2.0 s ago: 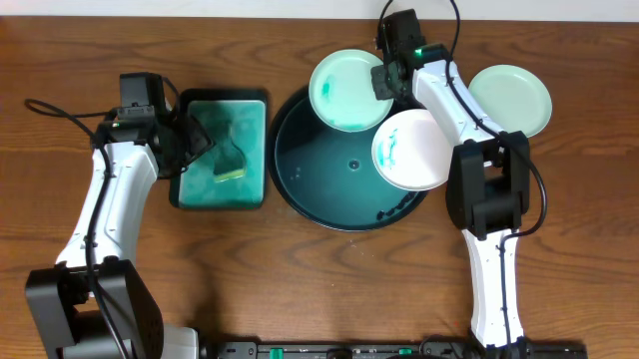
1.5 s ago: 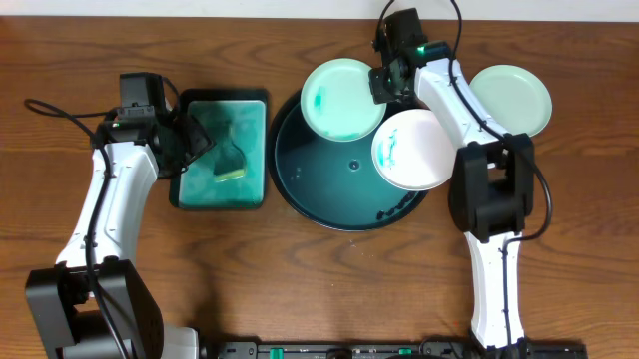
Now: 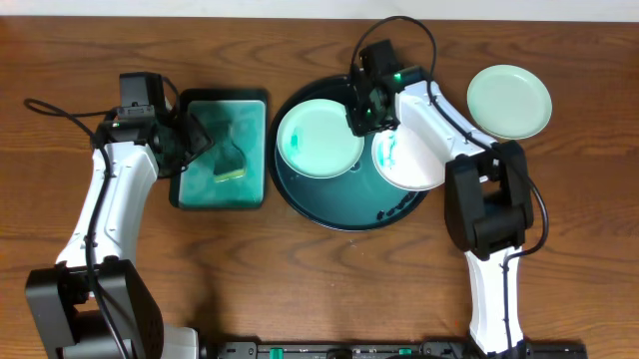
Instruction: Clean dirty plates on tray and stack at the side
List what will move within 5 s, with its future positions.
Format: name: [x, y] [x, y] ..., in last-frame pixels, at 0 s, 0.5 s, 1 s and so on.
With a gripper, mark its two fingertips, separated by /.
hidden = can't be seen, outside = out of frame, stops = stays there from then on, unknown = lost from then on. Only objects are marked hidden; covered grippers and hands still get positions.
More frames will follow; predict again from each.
green and yellow sponge: [229, 160] [229, 160] [229, 160] [229, 160] [228, 161] [222, 146] [221, 147] [252, 141] [278, 138] [289, 145] [297, 150]
robot's left gripper: [184, 154]/[208, 137] [202, 152]/[227, 137] [203, 151]/[227, 137] [207, 153]/[225, 143] [217, 152]/[219, 151] [205, 125]/[207, 124] [211, 148]/[213, 147] [232, 120]/[234, 119] [312, 128]/[314, 128] [300, 137]/[302, 137] [279, 131]/[281, 130]
robot's right gripper: [353, 127]/[360, 125] [358, 130]/[358, 130] [358, 129]/[358, 129] [358, 129]/[358, 129] [358, 130]/[358, 130] [358, 130]/[358, 130] [358, 130]/[358, 130] [357, 130]/[357, 130] [352, 133]/[352, 133] stops

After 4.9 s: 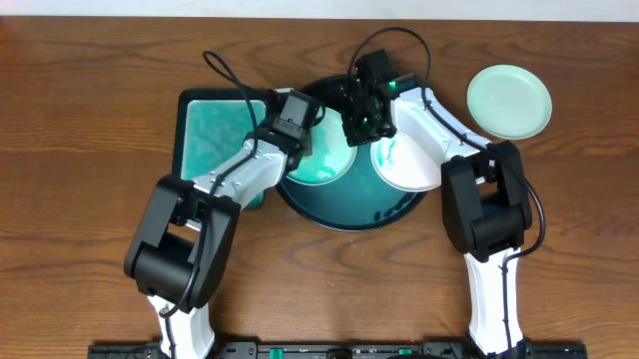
pale green plate: [316, 146] [316, 146] [316, 147] [317, 146] [329, 132] [343, 104] [337, 107] [338, 123] [337, 127] [334, 128] [332, 129]
green and yellow sponge: [298, 150] [296, 150] [295, 150] [278, 139] [241, 136] [217, 147] [218, 148] [218, 140] [241, 135] [269, 130] [297, 126]
robot's left gripper: [281, 133]/[283, 132] [311, 130]/[312, 130] [282, 138]/[284, 138] [278, 110]/[280, 110] [210, 120]/[212, 119] [208, 141]/[210, 140] [206, 134]/[208, 133] [206, 122]/[208, 121] [230, 116]/[232, 115] [281, 108]/[283, 107] [290, 106]/[292, 106]
robot's right gripper: [352, 137]/[352, 137] [352, 137]/[352, 137] [352, 138]/[352, 138] [352, 138]/[352, 138] [371, 106]/[371, 106] [372, 81]/[372, 81] [360, 89]/[360, 89] [385, 101]/[385, 101] [372, 125]/[372, 125] [369, 113]/[369, 113] [367, 116]/[367, 116]

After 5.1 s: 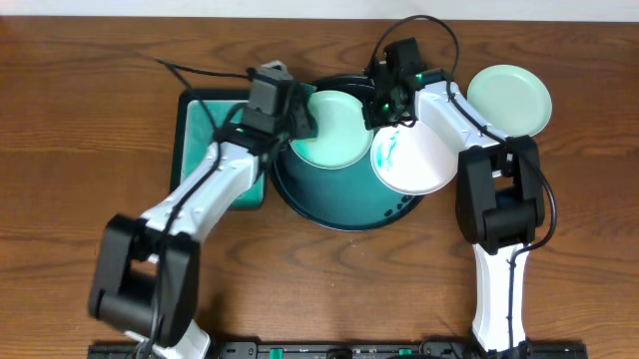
pale green plate: [332, 130] [331, 130] [330, 131] [330, 131] [329, 132] [329, 132] [326, 128] [339, 104] [343, 97] [346, 92] [346, 92]
green and yellow sponge: [303, 125] [304, 130] [304, 132] [309, 133] [308, 130] [285, 112] [222, 149] [222, 159] stops
robot's left gripper: [297, 108]/[299, 108] [313, 119]/[315, 118] [291, 111]/[293, 111] [310, 99]/[312, 99] [300, 121]/[301, 120] [271, 91]/[273, 91] [209, 135]/[211, 135] [201, 144]/[225, 135] [187, 127]/[218, 114] [177, 132]/[212, 118] [157, 140]/[192, 123]
robot's right gripper: [367, 117]/[367, 117] [367, 118]/[367, 118] [366, 120]/[366, 120] [366, 120]/[366, 120] [366, 121]/[366, 121] [366, 121]/[366, 121] [363, 108]/[363, 108] [367, 82]/[367, 82] [363, 70]/[363, 70] [351, 60]/[351, 60] [351, 60]/[351, 60]

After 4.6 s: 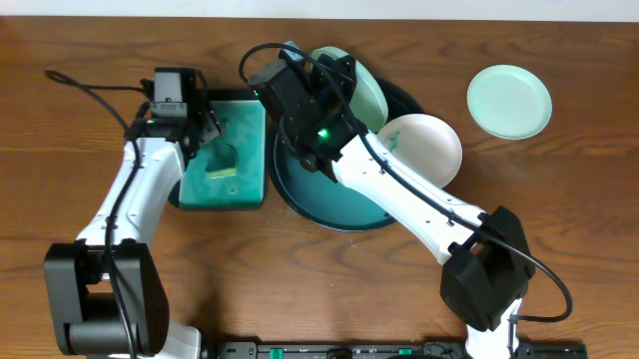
pale green plate: [346, 92] [346, 92] [336, 91] [388, 67] [500, 62] [529, 89] [513, 100] stops
robot's left gripper: [169, 135]/[204, 120] [157, 140]/[192, 123] [171, 139]/[205, 122] [193, 137]/[224, 121] stops
robot's right gripper: [351, 60]/[351, 60] [350, 62]/[350, 62] [362, 65]/[362, 65] [439, 58]/[439, 58] [547, 74]/[547, 74] [566, 118]/[566, 118] [547, 109]/[557, 120] [491, 119]/[531, 141] [441, 147]/[477, 155] [445, 159]/[463, 163] [449, 149]/[449, 149]

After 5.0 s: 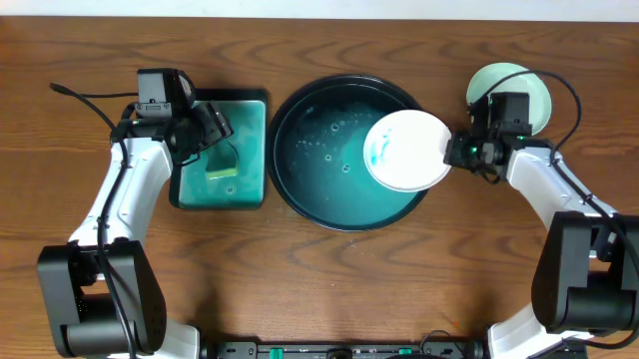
white plate: [408, 151] [374, 120] [352, 138] [355, 142] [355, 143] [355, 143] [355, 143] [355, 143] [355, 144] [355, 144] [351, 147]
green and yellow sponge: [222, 160] [222, 160] [222, 160] [222, 160] [222, 160] [219, 154] [217, 149] [213, 142] [217, 149] [224, 150] [266, 146]
robot's left gripper: [195, 137]/[227, 121] [195, 137]/[227, 121] [197, 136]/[225, 122] [212, 145]/[239, 133] [199, 150]/[226, 138] [212, 148]/[217, 146] [207, 134]/[210, 133] [206, 134]/[209, 132] [208, 142]/[211, 140] [212, 121]/[216, 120] [233, 98]/[237, 97]
robot's right gripper: [449, 149]/[449, 149] [415, 116]/[415, 116] [391, 132]/[391, 132] [393, 139]/[393, 139] stops

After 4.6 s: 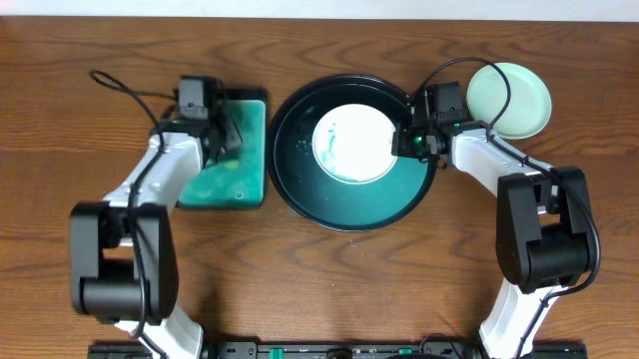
white plate: [355, 144] [350, 148] [344, 153] stops
green and yellow sponge: [226, 150] [277, 145] [327, 141] [343, 151] [346, 156] [347, 156] [348, 159] [344, 158] [321, 155] [339, 165] [325, 157]
robot's left gripper: [219, 137]/[222, 136] [251, 94]/[255, 94] [329, 121]/[333, 120] [345, 139]/[360, 139] [342, 124]/[360, 126] [341, 138]/[353, 139] [345, 142]/[357, 145] [339, 142]/[341, 142] [305, 139]/[307, 139] [338, 153]/[340, 152] [302, 140]/[305, 140]
robot's right gripper: [394, 142]/[394, 142] [387, 145]/[387, 145] [381, 146]/[381, 146] stops

